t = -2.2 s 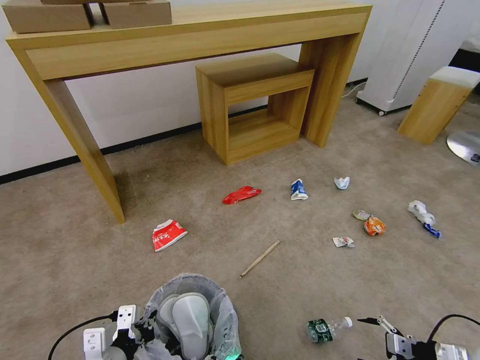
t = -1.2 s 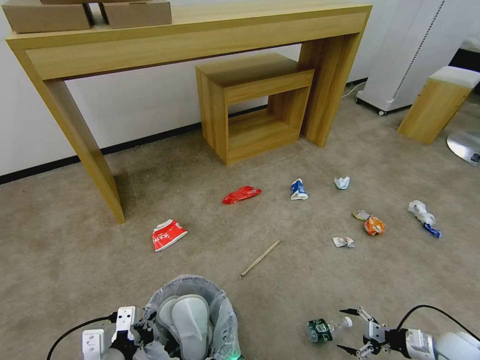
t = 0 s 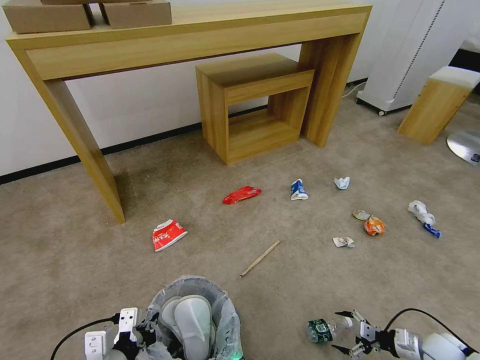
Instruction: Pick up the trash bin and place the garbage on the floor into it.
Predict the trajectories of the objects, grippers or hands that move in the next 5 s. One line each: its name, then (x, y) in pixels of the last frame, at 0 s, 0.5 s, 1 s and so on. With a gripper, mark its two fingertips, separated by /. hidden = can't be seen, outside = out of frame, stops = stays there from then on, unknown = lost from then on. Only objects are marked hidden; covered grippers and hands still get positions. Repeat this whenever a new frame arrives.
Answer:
trash bin with plastic liner: (193, 327) (194, 327) (195, 328) (196, 327) (197, 327) (197, 327) (196, 325) (187, 319) (185, 311) (183, 303) (182, 299)
plastic bottle with green label: (328, 329) (327, 328) (326, 327) (324, 324) (322, 321) (319, 312) (320, 296) (325, 252) (303, 201) (238, 225) (187, 243)
robot's left gripper: (158, 318)/(158, 318) (157, 319)/(158, 319) (158, 321)/(159, 321) (159, 320)/(159, 320) (160, 320)/(160, 320) (160, 321)/(160, 321) (160, 320)/(160, 320) (156, 309)/(156, 309) (151, 298)/(151, 298) (149, 287)/(149, 286) (148, 280)/(148, 280)
robot's right gripper: (338, 315)/(334, 347) (331, 309)/(326, 339) (323, 311)/(318, 341) (320, 311)/(315, 340) (316, 312)/(313, 326) (309, 312)/(309, 312) (309, 303)/(309, 303) (320, 257)/(320, 257) (305, 199)/(305, 199) (240, 219)/(240, 219) (187, 237)/(187, 237)

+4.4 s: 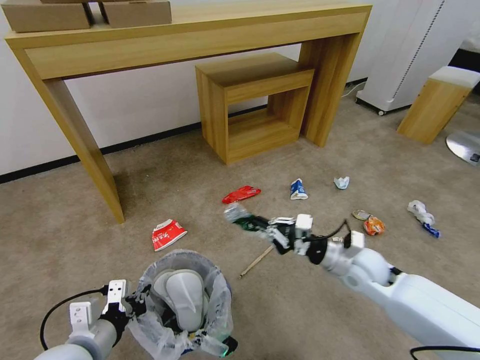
trash bin with plastic liner: (183, 304) (181, 299) (182, 301) (181, 305) (181, 304) (181, 305) (177, 296) (174, 288) (158, 287) (145, 290) (150, 293)
plastic bottle with green label: (249, 221) (192, 239) (167, 256) (155, 277) (164, 271) (179, 272) (184, 267) (189, 262) (176, 265) (164, 270) (170, 274)
robot's left gripper: (149, 290)/(150, 290) (147, 280)/(148, 280) (149, 283)/(149, 283) (148, 285)/(148, 285) (149, 284)/(149, 284) (148, 287)/(148, 287) (144, 280)/(144, 280) (139, 271)/(139, 271) (124, 267)/(125, 267) (108, 270)/(108, 270) (114, 274)/(114, 274)
robot's right gripper: (253, 214)/(253, 214) (194, 231)/(194, 231) (167, 248)/(167, 248) (149, 275)/(149, 275) (158, 270)/(158, 271) (169, 248)/(162, 264) (215, 182)/(196, 205) (328, 160)/(297, 168) (382, 198)/(346, 200) (377, 206)/(341, 205) (366, 210)/(332, 210)

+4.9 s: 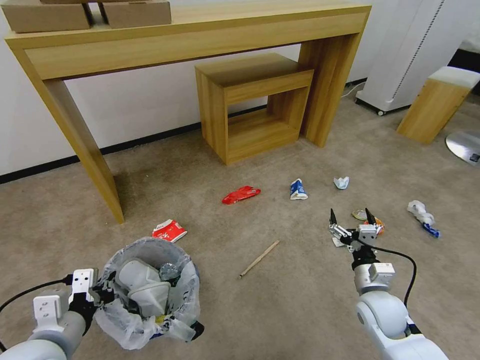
trash bin with plastic liner: (150, 292) (151, 295) (152, 299) (153, 302) (156, 305) (157, 308) (156, 305) stops
plastic bottle with green label: (169, 274) (171, 277) (172, 281) (173, 283) (175, 287) (177, 289) (176, 286) (174, 281) (173, 282) stops
flattened red paper cup: (168, 236) (183, 235) (215, 234) (214, 235) (213, 235) (213, 236) (212, 242) (213, 249) (228, 248) (242, 247) (250, 247)
robot's left gripper: (113, 275)/(113, 275) (116, 276)/(116, 276) (118, 280)/(118, 280) (119, 282)/(119, 282) (121, 286)/(121, 286) (124, 290)/(124, 290) (123, 289)/(123, 289) (120, 281)/(120, 281) (120, 281)/(120, 281) (119, 282)/(119, 282) (118, 285)/(118, 285)
robot's right gripper: (368, 210)/(333, 210) (362, 212)/(328, 211) (361, 211)/(327, 211) (360, 211)/(326, 212) (354, 213)/(320, 214) (353, 215)/(319, 216) (352, 214)/(318, 216) (352, 214)/(318, 218) (346, 216)/(313, 220) (340, 218)/(308, 222) (342, 213)/(309, 217)

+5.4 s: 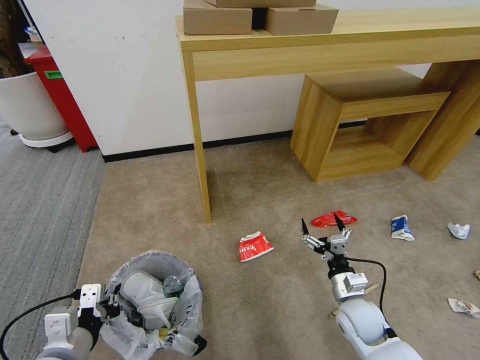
flattened red paper cup: (255, 247) (255, 251) (256, 260) (257, 272) (258, 289) stops
robot's left gripper: (119, 287)/(119, 287) (119, 289)/(120, 289) (119, 290)/(119, 290) (119, 291)/(119, 291) (120, 292)/(120, 292) (120, 291)/(120, 291) (118, 289)/(118, 289) (117, 297)/(117, 297) (113, 302)/(113, 302) (118, 307)/(118, 307) (123, 303)/(123, 303)
robot's right gripper: (336, 215)/(303, 220) (332, 216)/(300, 221) (330, 215)/(299, 221) (329, 215)/(298, 221) (332, 215)/(300, 220) (334, 211)/(302, 217) (310, 210)/(282, 223) (288, 226)/(275, 250) (264, 243)/(266, 271) (263, 253)/(271, 280) (258, 266)/(264, 293)

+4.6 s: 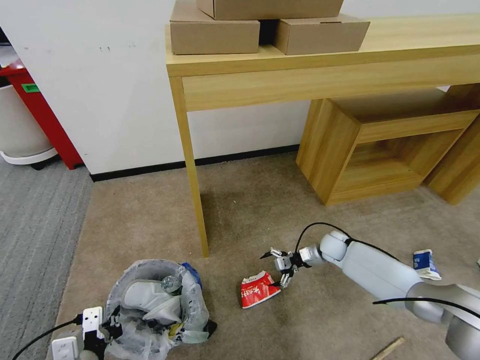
trash bin with plastic liner: (158, 310) (161, 310) (164, 308) (167, 308) (168, 312) (167, 315) (168, 319) (170, 322) (173, 323) stops
plastic bottle with green label: (172, 285) (179, 291) (183, 286) (187, 286) (187, 291) (188, 295) (189, 299) (191, 302) (193, 304) stops
robot's left gripper: (119, 310)/(119, 310) (123, 296)/(123, 296) (126, 290)/(126, 290) (127, 293)/(127, 293) (128, 298)/(129, 298) (128, 304)/(129, 304) (129, 308)/(129, 308) (132, 311)/(132, 311) (136, 312)/(136, 312) stops
robot's right gripper: (262, 257)/(269, 284) (258, 268)/(264, 296) (260, 266)/(265, 293) (249, 266)/(252, 293) (251, 267)/(254, 295) (254, 272)/(257, 301) (249, 279)/(252, 308) (258, 281)/(261, 310) (259, 274)/(260, 300) (253, 275)/(253, 285) (254, 274)/(254, 274)

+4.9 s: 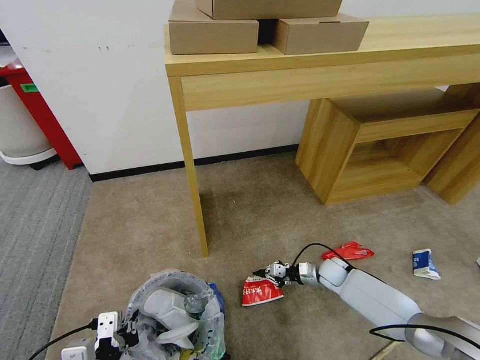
plastic bottle with green label: (194, 305) (194, 305) (194, 305) (195, 306) (195, 307) (195, 309) (195, 311) (195, 314) (197, 316) (195, 305) (193, 297)
flattened red paper cup: (261, 290) (261, 290) (261, 290) (261, 290) (259, 291) (258, 292) (259, 294) (261, 294) (263, 288) (256, 259) (235, 239)
robot's right gripper: (253, 273)/(253, 274) (256, 270)/(256, 276) (259, 264)/(258, 284) (264, 269)/(262, 297) (256, 275)/(254, 303) (252, 276)/(249, 303) (255, 279)/(253, 299) (254, 286)/(253, 293) (257, 288)/(257, 288) (262, 279)/(262, 279) (252, 228)/(252, 228)

